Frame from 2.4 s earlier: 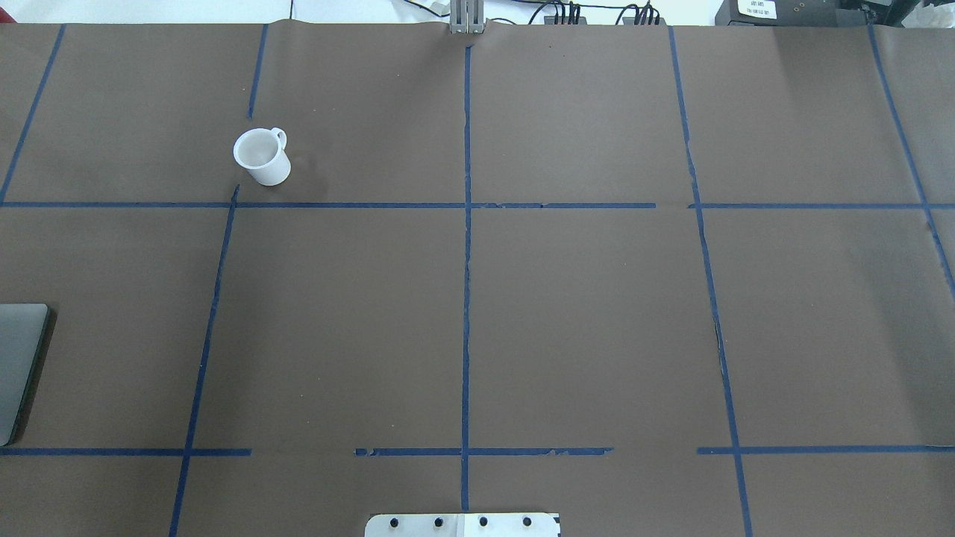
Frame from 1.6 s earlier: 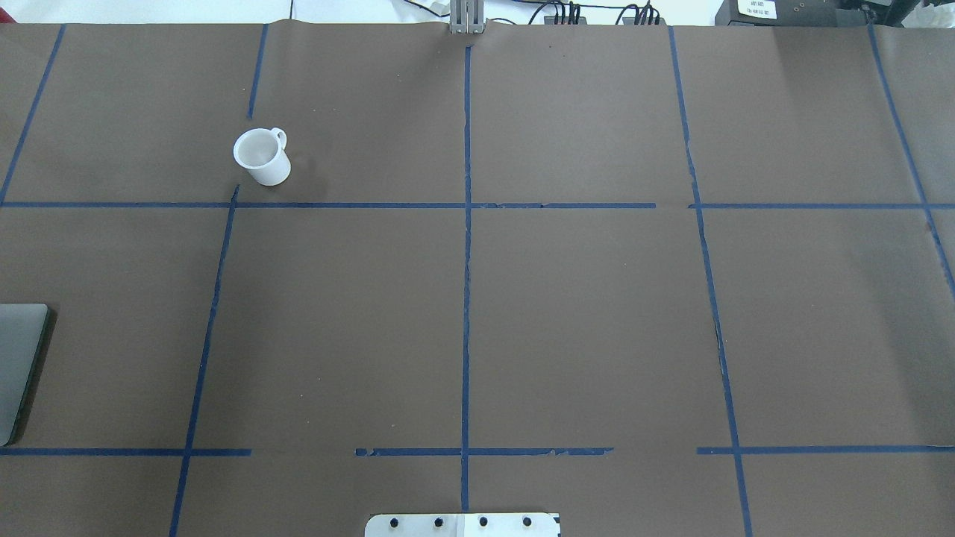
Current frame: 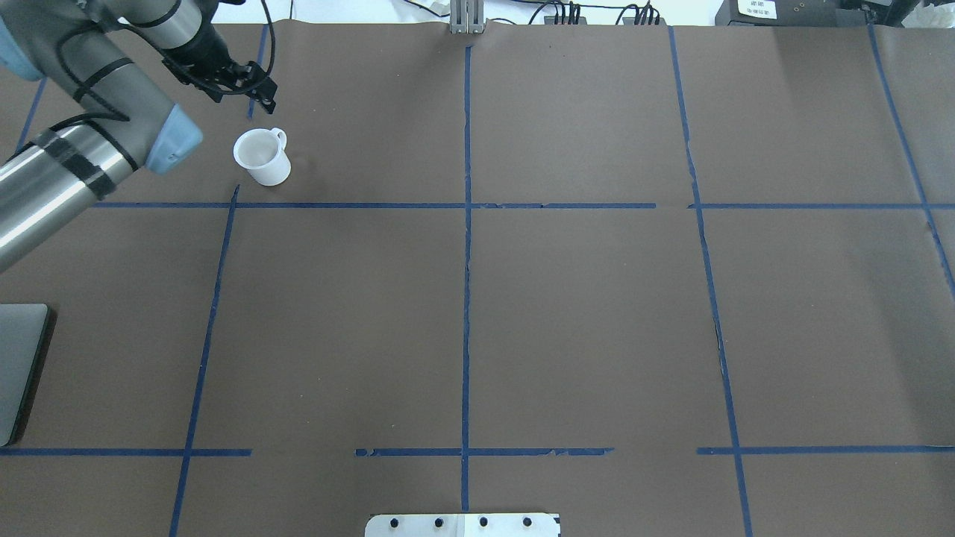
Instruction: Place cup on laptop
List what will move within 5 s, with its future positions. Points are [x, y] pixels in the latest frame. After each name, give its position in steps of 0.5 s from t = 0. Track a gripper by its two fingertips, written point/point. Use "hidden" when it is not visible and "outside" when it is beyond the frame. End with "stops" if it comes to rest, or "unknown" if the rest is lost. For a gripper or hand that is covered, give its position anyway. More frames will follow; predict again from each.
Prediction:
white cup with handle: [263, 157] [263, 157] [263, 157] [263, 157] [257, 150] [169, 171] hidden hidden hidden hidden hidden
robot's left gripper: [224, 101]/[271, 112] [263, 105]/[305, 117] [266, 125]/[301, 136] [269, 139]/[292, 146] [274, 130]/[282, 132] [190, 143]/[199, 145] [38, 217]/[47, 220] outside outside outside outside

